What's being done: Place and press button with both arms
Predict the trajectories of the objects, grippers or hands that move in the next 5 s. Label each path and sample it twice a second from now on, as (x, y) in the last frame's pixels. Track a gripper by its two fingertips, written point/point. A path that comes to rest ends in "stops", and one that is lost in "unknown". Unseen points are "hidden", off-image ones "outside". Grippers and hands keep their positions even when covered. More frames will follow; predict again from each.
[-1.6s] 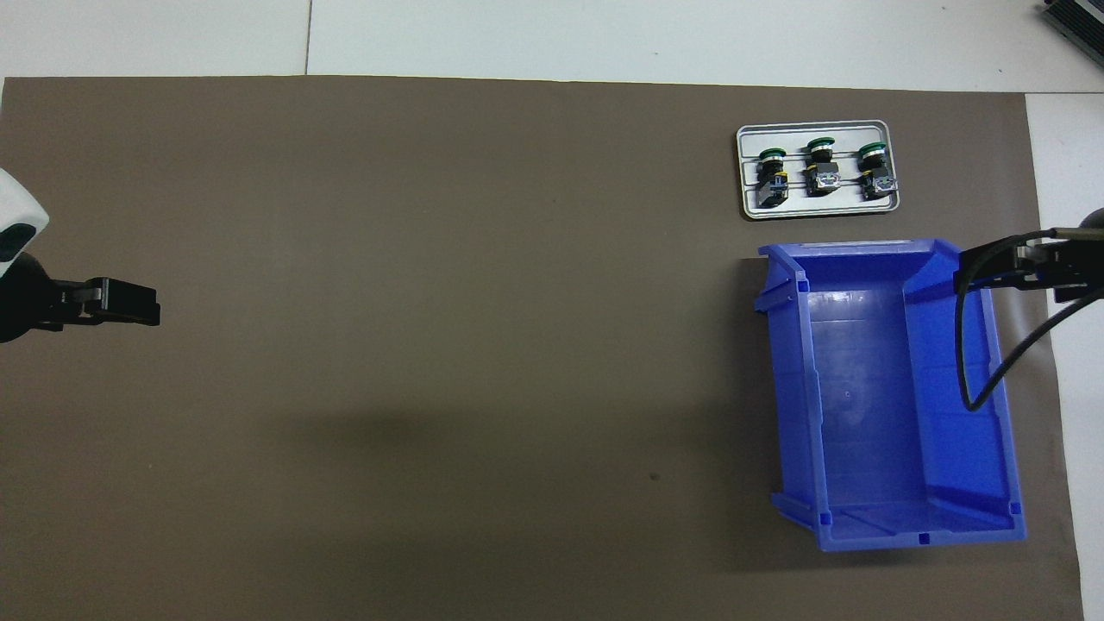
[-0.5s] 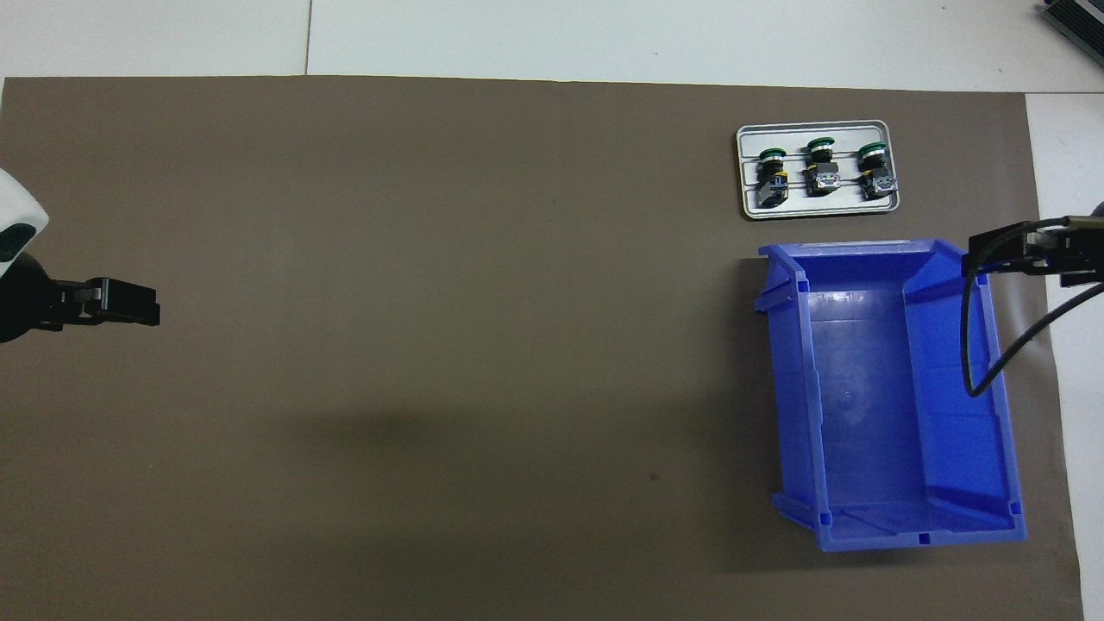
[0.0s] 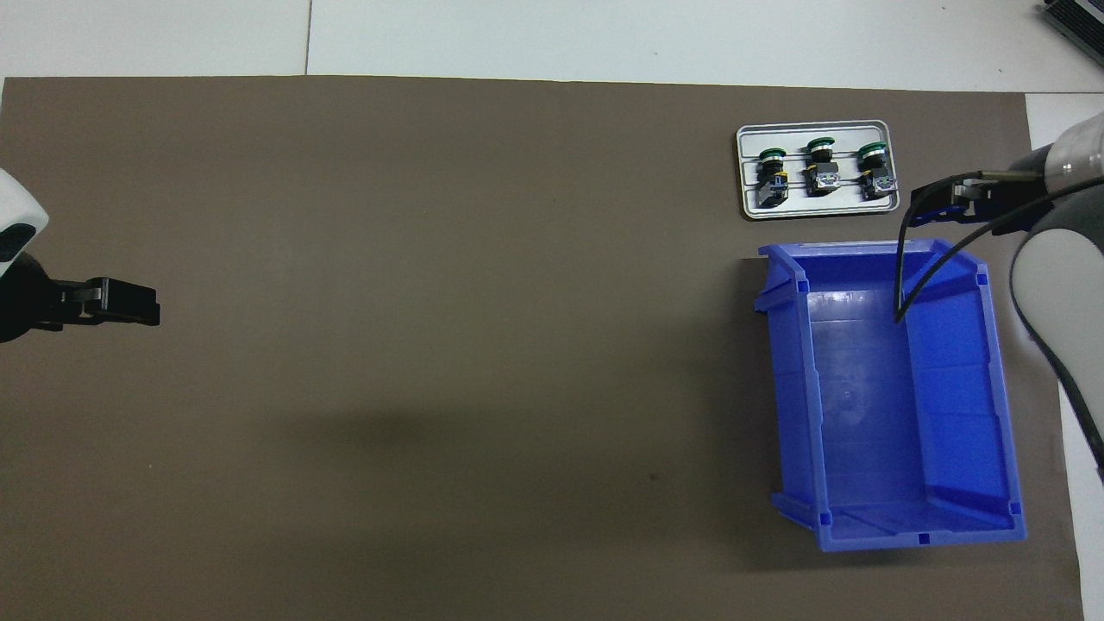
green push button: (821, 166) (821, 166) (821, 166) hidden hidden hidden hidden hidden (794, 164) hidden (586, 229)
robot's right gripper: (995, 224)/(914, 217) (923, 164)/(857, 159) (878, 147)/(823, 143) (848, 154)/(798, 150) (854, 147)/(805, 144) (844, 157)/(796, 154) (828, 157)/(807, 156) (853, 132)/(831, 130) (790, 150)/(768, 141) (692, 197)/(676, 179) (598, 238)/(591, 215)

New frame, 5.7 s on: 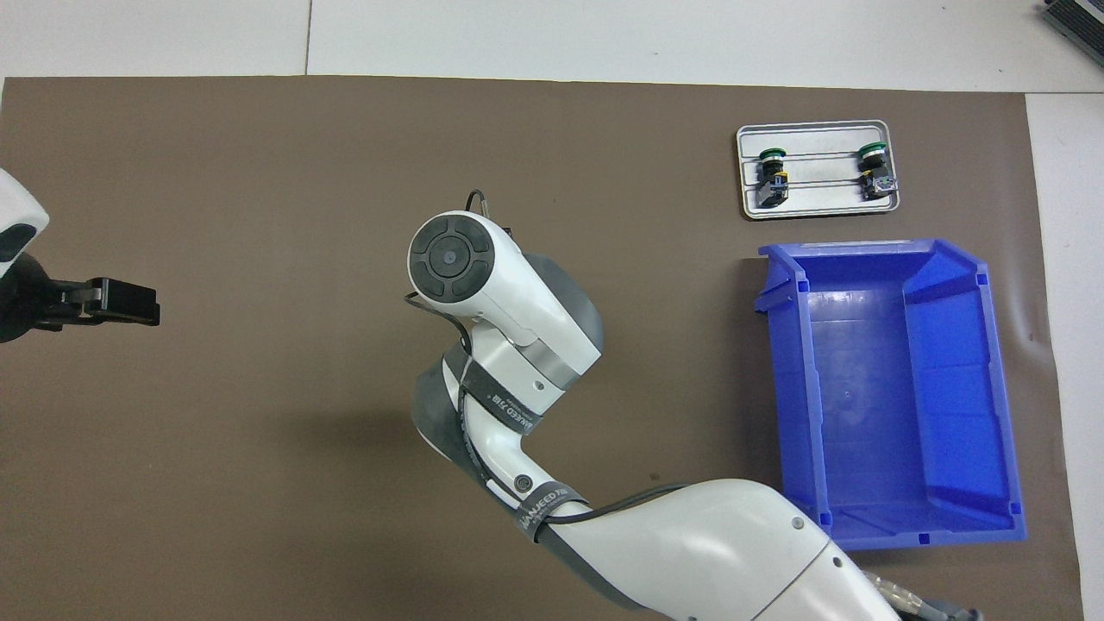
robot's left gripper: (148, 313)/(55, 319) (151, 314)/(58, 313) (150, 328)/(71, 286) (196, 338)/(152, 275) (353, 329)/(332, 271) (439, 330)/(421, 273) (503, 318)/(485, 266) (504, 312)/(485, 263) (516, 340)/(498, 293) (519, 347)/(502, 301) (519, 335)/(508, 305)
robot's right gripper: (514, 300)/(513, 278) (508, 311)/(508, 290) (505, 330)/(506, 302) (501, 336)/(504, 275) (587, 301)/(581, 233) (718, 290)/(691, 221) (848, 307)/(788, 253) (944, 288)/(865, 263) (997, 284)/(909, 272) (998, 289)/(907, 278) (997, 300)/(908, 292)

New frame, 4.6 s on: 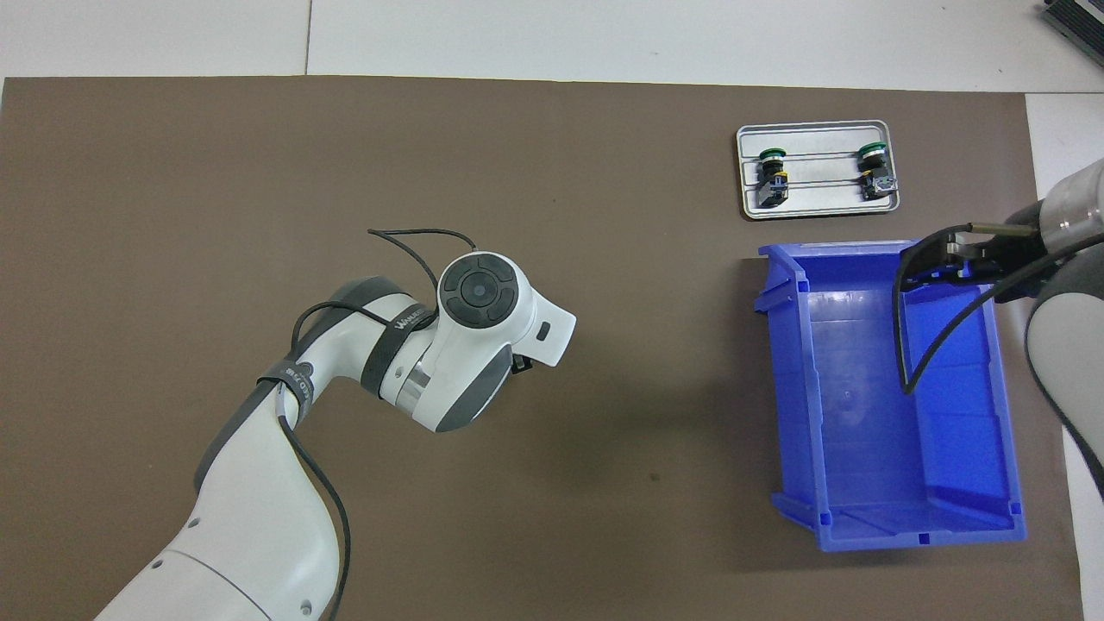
green push button: hidden hidden hidden hidden hidden hidden (286, 276) (314, 331) (330, 332) (359, 326) (392, 329)
robot's left gripper: (520, 346)/(503, 300) (518, 333)/(509, 308) (511, 325)/(502, 302) (488, 272)/(475, 249) (425, 232)/(409, 211) (348, 236)/(337, 214) (301, 280)/(295, 256) (330, 342)/(323, 317) (342, 336)/(333, 310) (382, 333)/(373, 307) (409, 330)/(400, 306)

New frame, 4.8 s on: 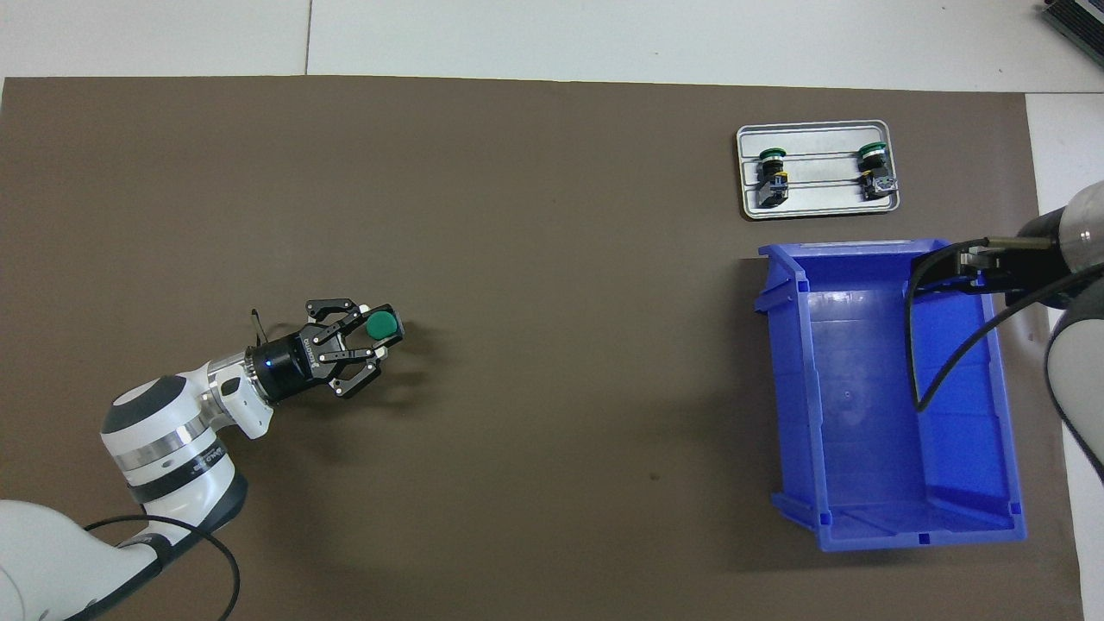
green push button: (383, 326) (414, 335) (438, 343) (471, 348) stops
robot's left gripper: (397, 331)/(387, 306) (428, 339)/(420, 314) (452, 348)/(444, 323) (488, 353)/(480, 328) (493, 356)/(484, 331) (492, 357)/(483, 329) (491, 364)/(477, 324) (489, 373)/(470, 316) (487, 370)/(467, 312) (483, 367)/(463, 309) (450, 369)/(430, 313)

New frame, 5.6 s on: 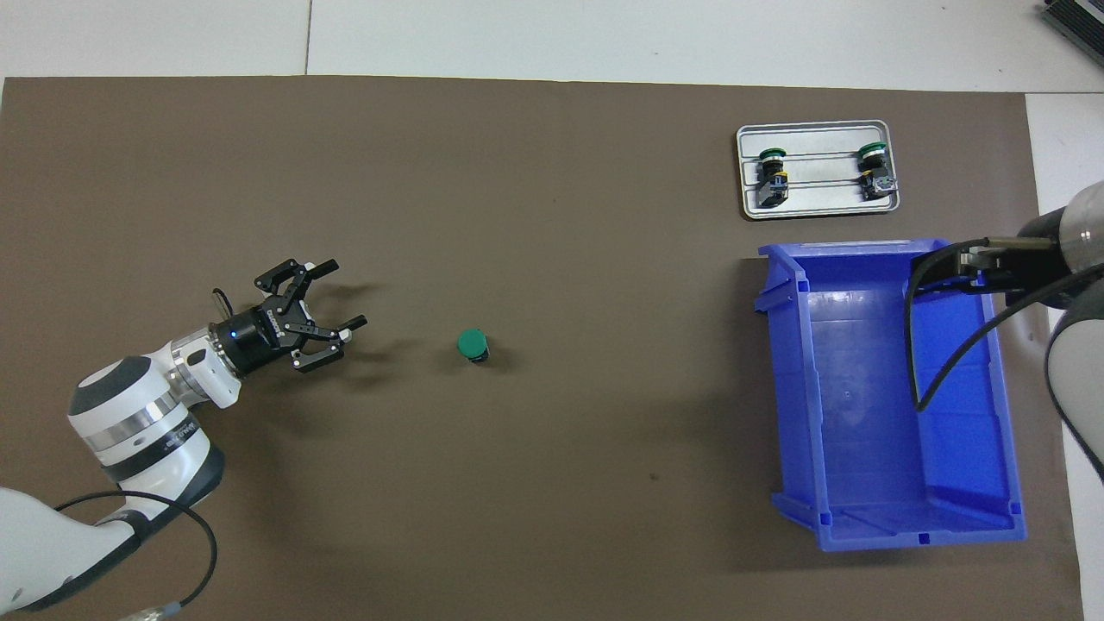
robot's left gripper: (363, 315)/(336, 264) (283, 226)/(263, 180) (220, 188)/(205, 150) (283, 224)/(239, 193) (391, 251)/(329, 240) (434, 319)/(429, 319) (450, 328)/(449, 328) (476, 337)/(476, 337) (476, 337)/(475, 337) (474, 333)/(474, 333) (379, 262)/(370, 261)

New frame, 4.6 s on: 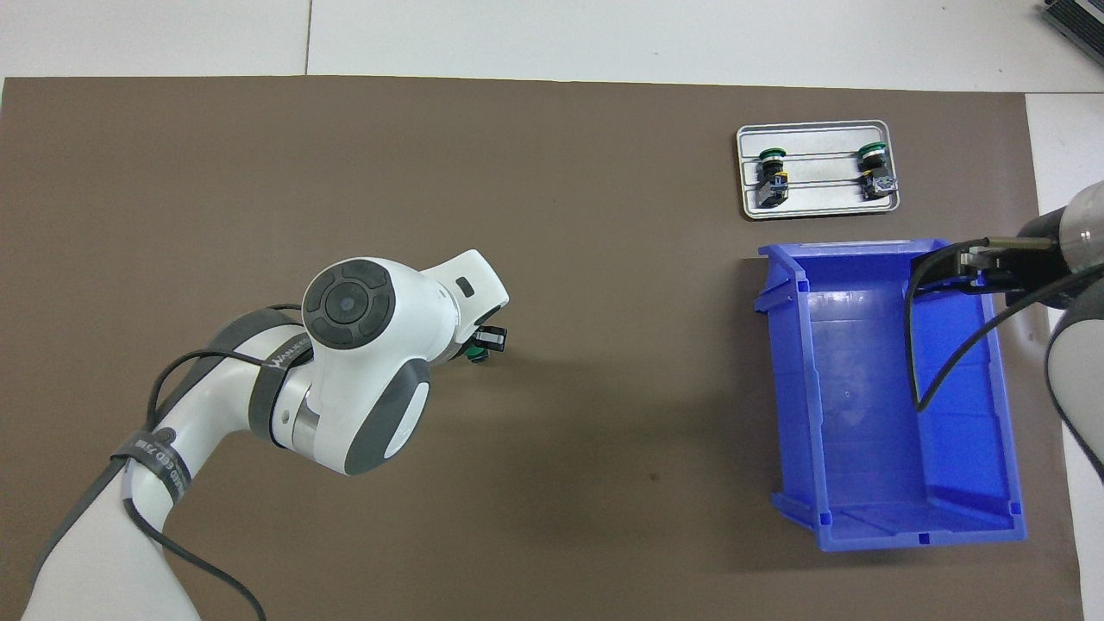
robot's left gripper: (473, 331)/(472, 331) (356, 254)/(341, 252) (198, 219)/(146, 217) (169, 240)/(118, 241) (153, 254)/(101, 254) (159, 296)/(109, 298) (165, 284)/(103, 283) (136, 265)/(62, 261) (140, 265)/(65, 264) (153, 271)/(64, 270) (150, 270)/(57, 271)
robot's right gripper: (1008, 296)/(916, 288) (1008, 296)/(917, 288) (1001, 296)/(912, 289) (937, 299)/(856, 284) (792, 327)/(726, 283) (653, 357)/(606, 302) (566, 369)/(536, 316) (524, 371)/(501, 319) (487, 378)/(467, 330) (482, 371)/(465, 329) (481, 368)/(466, 331)

